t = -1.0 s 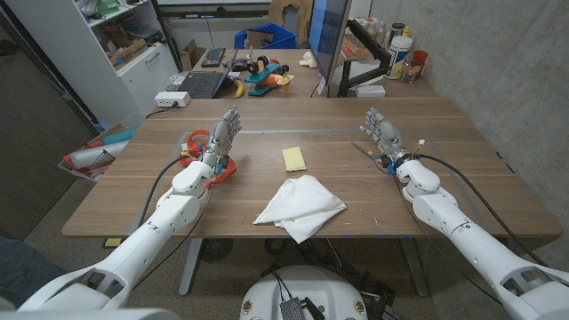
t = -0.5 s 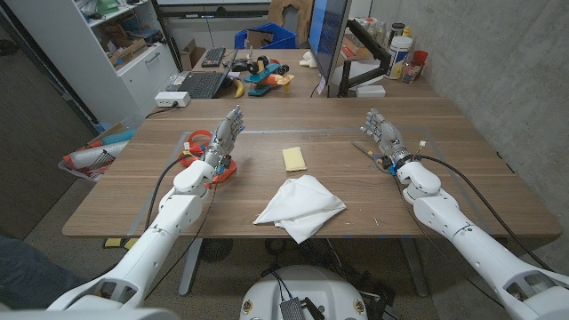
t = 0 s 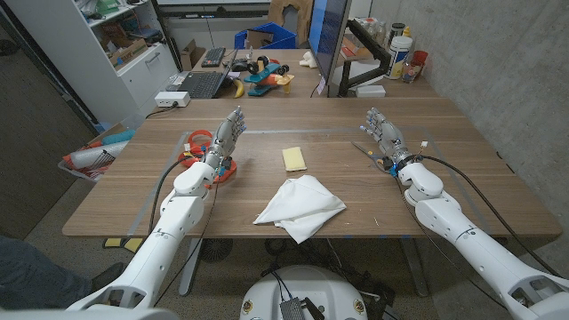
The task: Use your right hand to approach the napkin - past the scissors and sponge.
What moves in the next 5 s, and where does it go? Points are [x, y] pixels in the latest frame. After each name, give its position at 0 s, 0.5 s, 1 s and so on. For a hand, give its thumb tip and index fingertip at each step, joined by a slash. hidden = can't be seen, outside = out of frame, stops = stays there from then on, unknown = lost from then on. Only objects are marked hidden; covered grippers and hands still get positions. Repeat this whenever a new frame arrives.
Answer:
right robot hand: [374, 120]/[373, 108] [373, 119]/[371, 108] [369, 120]/[366, 109] [365, 120]/[361, 109] [363, 119]/[358, 107] [362, 117]/[356, 106] [358, 118]/[352, 107] [351, 119]/[345, 107] [343, 121]/[337, 109] [336, 124]/[330, 111] [328, 127]/[323, 113]

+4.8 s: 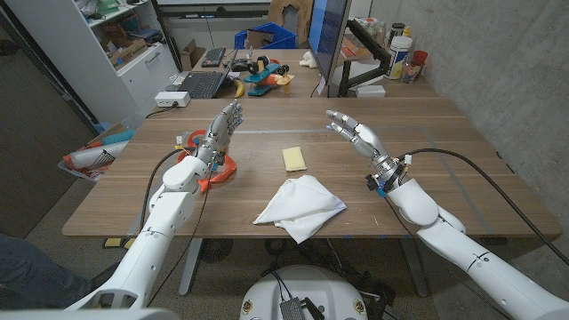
right robot hand: [332, 125]/[326, 112] [323, 130]/[318, 116] [317, 138]/[312, 119] [311, 145]/[305, 124] [304, 151]/[298, 129] [298, 157]/[293, 135] [293, 165]/[288, 143] [289, 173]/[282, 152] [286, 181]/[278, 160] [283, 187]/[275, 166] [283, 191]/[275, 172]

